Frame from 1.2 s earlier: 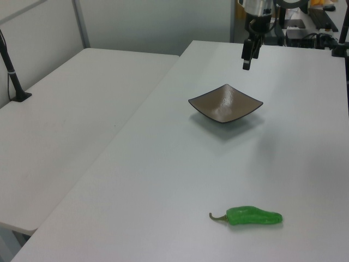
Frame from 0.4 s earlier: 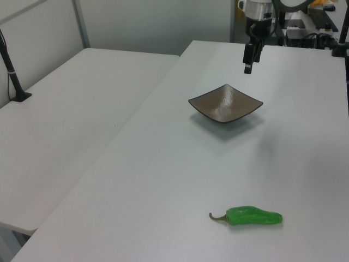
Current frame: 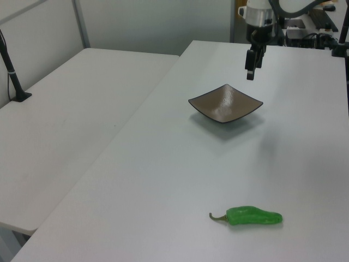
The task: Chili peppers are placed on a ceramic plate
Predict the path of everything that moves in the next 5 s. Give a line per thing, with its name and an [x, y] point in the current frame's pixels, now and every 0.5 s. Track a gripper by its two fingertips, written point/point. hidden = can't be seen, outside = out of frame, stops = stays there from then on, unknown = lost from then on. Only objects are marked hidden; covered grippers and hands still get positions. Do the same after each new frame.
green chili pepper: [249, 216] [249, 216] [249, 216] [249, 216] [249, 216] [249, 216] [247, 214] [236, 181] [225, 134] [224, 98] [229, 94]
gripper: [258, 68]/[250, 79] [254, 86]/[250, 99] [253, 114]/[253, 129] [249, 156]/[249, 174] [245, 187]/[247, 208] [248, 207]/[250, 228] [247, 215]/[248, 224] [238, 192]/[240, 201] [221, 130]/[222, 137] [222, 92]/[224, 99] [228, 82]/[231, 89]

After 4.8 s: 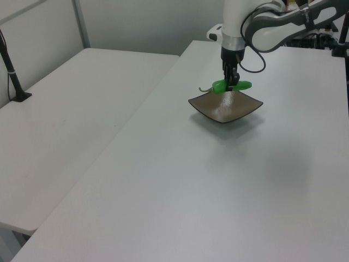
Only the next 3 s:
green chili pepper: [228, 86] [230, 105] stops
gripper: [227, 83]/[229, 90] [227, 77]/[232, 92] [227, 76]/[231, 91] [244, 66]/[246, 79] [264, 54]/[267, 61] [269, 52]/[268, 59] [267, 59]/[264, 70]

